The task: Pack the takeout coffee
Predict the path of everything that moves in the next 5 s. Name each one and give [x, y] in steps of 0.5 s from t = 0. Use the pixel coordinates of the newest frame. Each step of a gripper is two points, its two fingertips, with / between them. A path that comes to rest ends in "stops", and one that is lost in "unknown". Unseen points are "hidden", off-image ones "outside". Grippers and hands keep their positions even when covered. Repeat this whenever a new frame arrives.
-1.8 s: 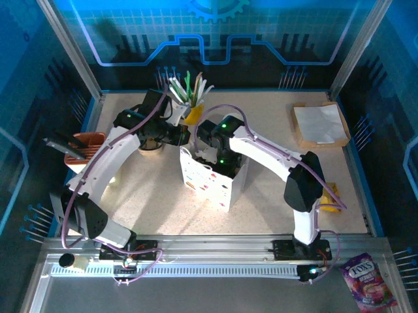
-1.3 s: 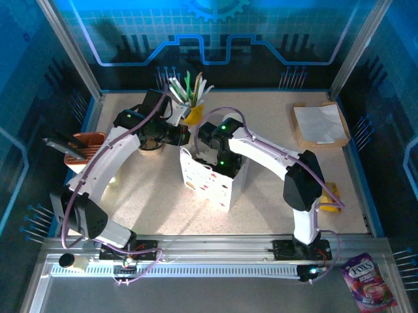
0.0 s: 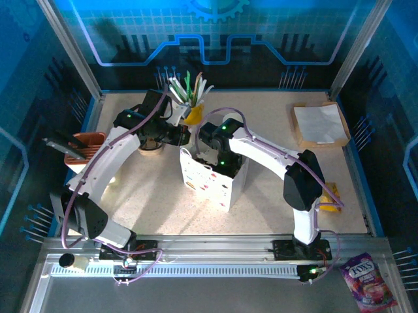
robot's left gripper: [189, 139]/[189, 139] [189, 139]/[189, 139] [189, 139]/[189, 139] [189, 139]/[190, 140] [189, 139]/[190, 140] [189, 140]/[189, 140] [189, 140]/[189, 140] [189, 141]/[189, 141] [188, 140]/[192, 142] [167, 122]/[186, 125] [160, 111]/[174, 103]
robot's right gripper: [222, 186]/[229, 175] [222, 186]/[229, 175] [222, 186]/[230, 176] [222, 187]/[230, 176] [218, 186]/[228, 171] [214, 182]/[224, 167] [211, 178]/[221, 163] [207, 173]/[218, 158] [211, 161]/[223, 145] [220, 131]/[234, 117] [234, 115]/[250, 105]

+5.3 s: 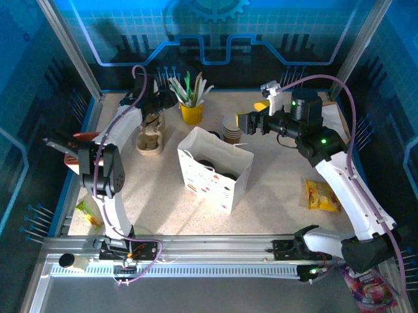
green wrapped straw: [182, 97] [182, 97] [182, 97] [182, 97] [181, 97] [181, 99] [174, 110] [175, 117] [187, 120] [201, 133] [211, 150]
robot's left gripper: [165, 104]/[174, 99] [167, 87]/[175, 84] [169, 80]/[175, 79] [172, 79]/[172, 79] [169, 73]/[170, 73] [173, 91]/[173, 91] [173, 94]/[173, 94] [165, 103]/[165, 103] [167, 96]/[167, 96] [201, 112]/[202, 112] [208, 127]/[209, 127]
robot's right gripper: [238, 115]/[254, 106] [236, 118]/[252, 111] [233, 121]/[250, 114] [232, 122]/[249, 115] [232, 123]/[248, 115] [233, 127]/[249, 119] [231, 128]/[247, 119] [231, 129]/[247, 119] [233, 131]/[248, 121] [234, 133]/[249, 123] [234, 134]/[249, 124]

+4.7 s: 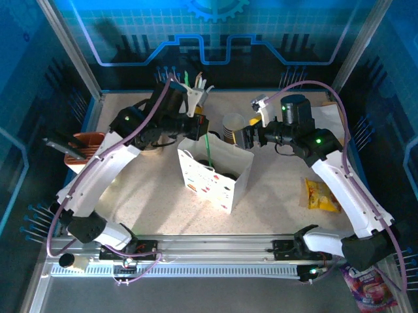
green wrapped straw: [208, 148] [213, 152] [218, 156] [217, 156] [207, 159] [203, 158] stops
robot's left gripper: [207, 126]/[208, 126] [210, 126]/[210, 126] [219, 136]/[219, 136] [209, 140]/[214, 138] [192, 136]/[202, 134] [181, 124]/[196, 125] [164, 110]/[178, 106] [168, 102]/[178, 99] [173, 96]/[179, 95] [175, 95]/[177, 95] [174, 93]/[176, 93]
robot's right gripper: [234, 133]/[249, 123] [234, 135]/[249, 125] [235, 134]/[251, 124] [236, 133]/[252, 124] [235, 134]/[251, 125] [233, 132]/[249, 123] [232, 126]/[248, 117] [231, 122]/[248, 114] [225, 122]/[242, 114] stops

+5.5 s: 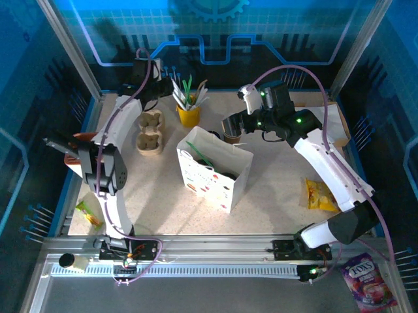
green wrapped straw: [188, 95] [188, 95] [188, 95] [188, 95] [188, 95] [188, 95] [188, 95] [188, 95] [189, 96] [185, 97] [176, 92]
white wrapped straw: [182, 96] [181, 96] [185, 98] [187, 104] [189, 112] [187, 128] [186, 135] stops
robot's left gripper: [169, 86]/[171, 86] [164, 79]/[166, 79] [172, 79]/[173, 79] [178, 88]/[181, 88] [176, 90]/[179, 89] [174, 102]/[180, 100] [166, 90]/[176, 87] [172, 90]/[176, 89] [173, 89]/[174, 88] [167, 87]/[168, 87] [158, 72]/[158, 72]

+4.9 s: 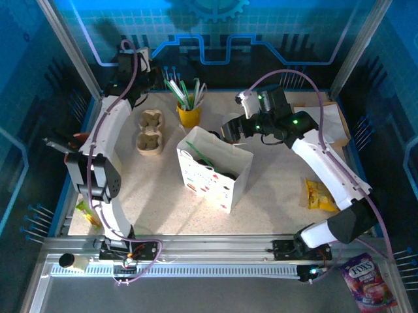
green wrapped straw: [178, 96] [172, 90] [186, 115] [218, 154] [213, 160] [211, 164] stops
robot's left gripper: [160, 75]/[160, 75] [147, 66]/[147, 65] [169, 106]/[169, 106] [199, 132]/[200, 132] [200, 141]/[206, 141] [182, 130]/[192, 130] [163, 113]/[178, 112] [157, 120]/[174, 120] stops
robot's right gripper: [224, 129]/[241, 120] [225, 124]/[243, 115] [238, 127]/[256, 116] [241, 131]/[259, 119] [237, 131]/[254, 121] [236, 130]/[253, 120] [270, 110]/[290, 109] [302, 118]/[320, 123] [302, 125]/[318, 129] [304, 130]/[315, 132] [303, 129]/[313, 131]

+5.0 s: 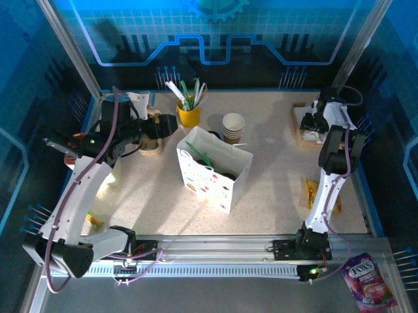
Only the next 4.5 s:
white paper napkin: [319, 124] [318, 123] [318, 119] [300, 102] [242, 100] [219, 124] [217, 138] [215, 152] [216, 158] [216, 158]
robot's left gripper: [159, 121]/[176, 121] [160, 121]/[176, 121] [160, 121]/[176, 121] [159, 120]/[176, 120] [158, 120]/[175, 120] [154, 119]/[172, 118] [154, 119]/[172, 119] [154, 119]/[172, 119] [160, 120]/[177, 120] [175, 113]/[191, 112]
robot's right gripper: [303, 129]/[313, 131] [305, 128]/[311, 129] [309, 122]/[311, 123] [310, 99]/[312, 99] [249, 112]/[251, 111] [221, 143]/[223, 141] [216, 162]/[220, 157] [215, 160]/[222, 152] [262, 125]/[279, 119] [299, 119]/[317, 123]

